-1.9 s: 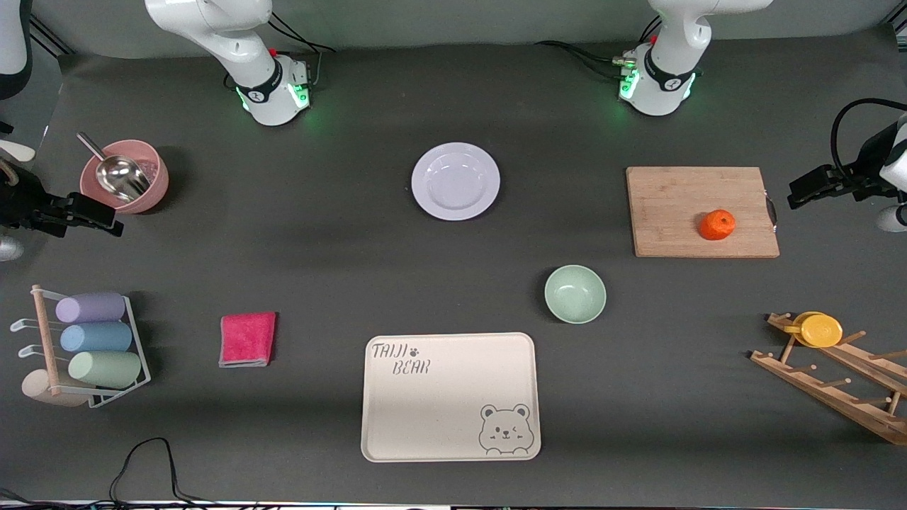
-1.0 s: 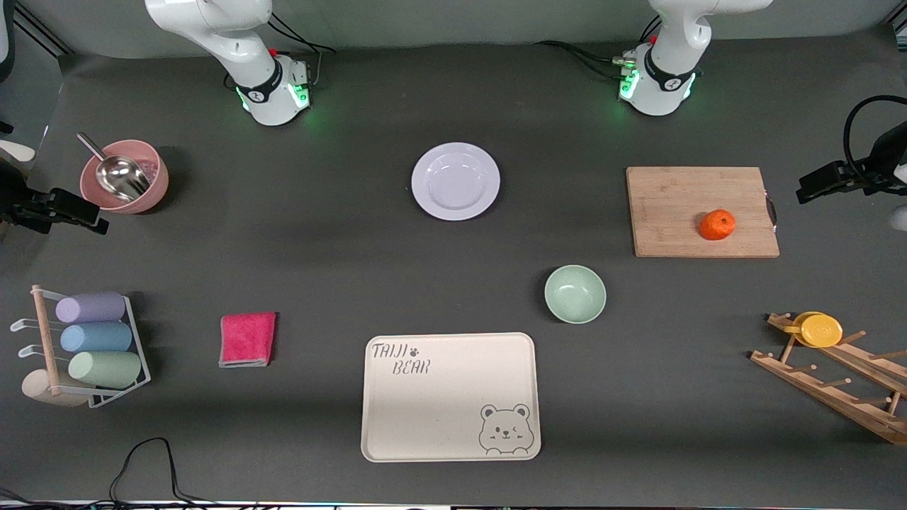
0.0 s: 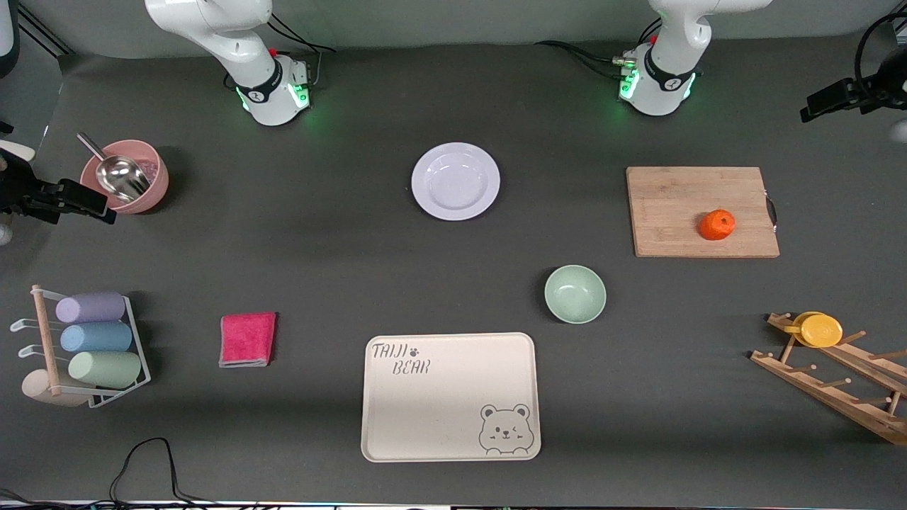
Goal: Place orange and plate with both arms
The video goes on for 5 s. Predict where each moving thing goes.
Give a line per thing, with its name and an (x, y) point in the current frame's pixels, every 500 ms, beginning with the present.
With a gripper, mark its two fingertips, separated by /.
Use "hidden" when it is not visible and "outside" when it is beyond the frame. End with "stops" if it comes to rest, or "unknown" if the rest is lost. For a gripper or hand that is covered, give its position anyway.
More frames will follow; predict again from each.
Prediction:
orange: (717, 224) (717, 224) (717, 224) (717, 224) (714, 225) (713, 225) (721, 222) (779, 191) (726, 177) (626, 185) hidden
robot's left gripper: (805, 117)/(860, 109) (752, 172)/(798, 166) (719, 210)/(760, 205) (708, 223)/(747, 219) (695, 228)/(732, 225) (699, 229)/(727, 226) (704, 227)/(732, 224) (762, 197)/(797, 193) (761, 168)/(802, 163) (605, 188)/(641, 181) (491, 191)/(522, 181)
robot's right gripper: (60, 219)/(112, 219) (77, 185)/(127, 186) (137, 155)/(184, 155) (179, 149)/(227, 147) (231, 158)/(267, 147) (287, 171)/(306, 157) (319, 177)/(329, 158) (339, 190)/(344, 172) (348, 188)/(351, 173) stops

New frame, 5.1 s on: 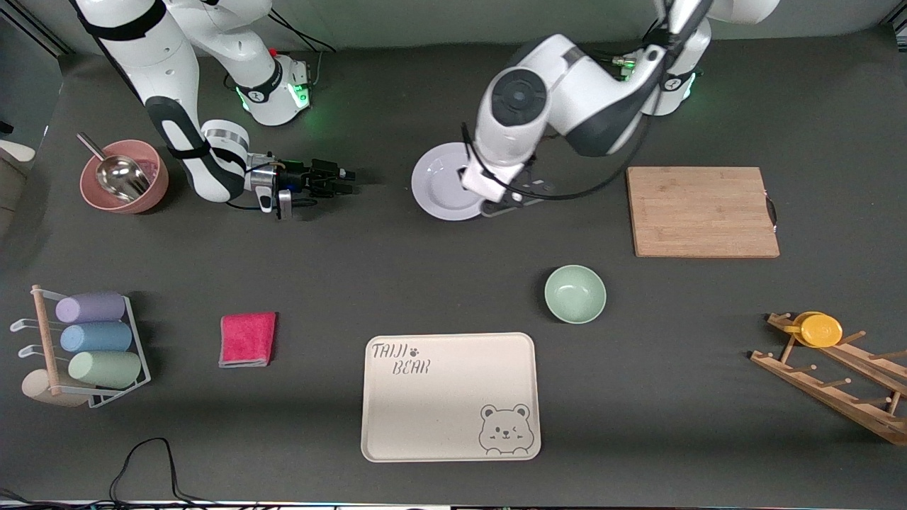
robot's left gripper: (477, 186)/(507, 176) (443, 179)/(469, 170) (443, 193)/(467, 184) (442, 192)/(466, 183) (434, 188)/(466, 175) (449, 202)/(482, 188) (528, 251)/(567, 234) (617, 256)/(662, 245) (727, 249)/(777, 240) (742, 236)/(795, 227) (744, 219)/(800, 211)
robot's right gripper: (352, 189)/(355, 177) (355, 187)/(357, 179) (356, 187)/(358, 179) (356, 187)/(358, 179) (358, 190)/(359, 182) (372, 191)/(373, 183) (396, 194)/(397, 187) (420, 196)/(422, 189) (424, 194)/(424, 194) (424, 199)/(424, 199) (417, 191)/(417, 190)

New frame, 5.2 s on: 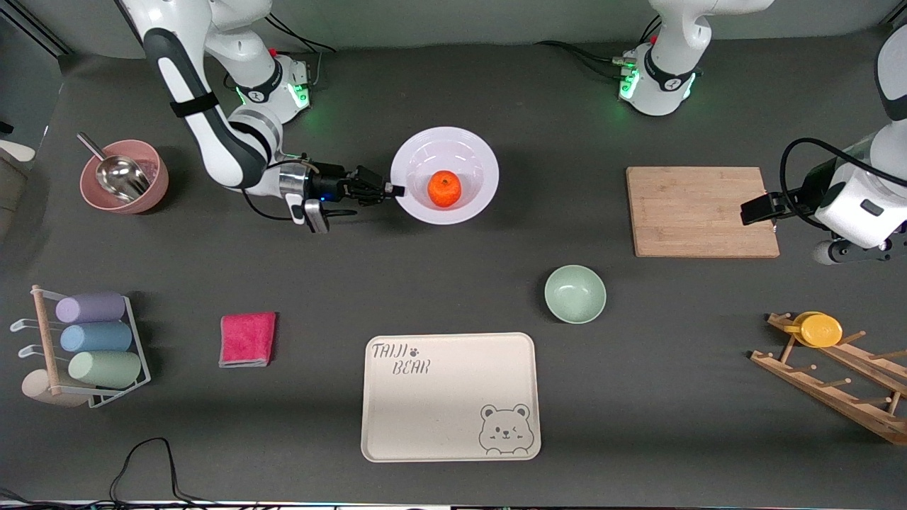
orange: (444, 188) (428, 279) (437, 370) (438, 390) stops
pale lavender plate: (445, 176) (430, 266) (438, 356) (441, 376) stops
robot's right gripper: (405, 194)/(405, 193) (383, 285)/(383, 285) (393, 374)/(393, 374) (398, 389)/(398, 389) (397, 390)/(397, 390) (397, 391)/(397, 391) (394, 392)/(398, 389) (344, 387)/(357, 387) (235, 319)/(266, 315) (108, 238)/(158, 232) (72, 223)/(126, 219)

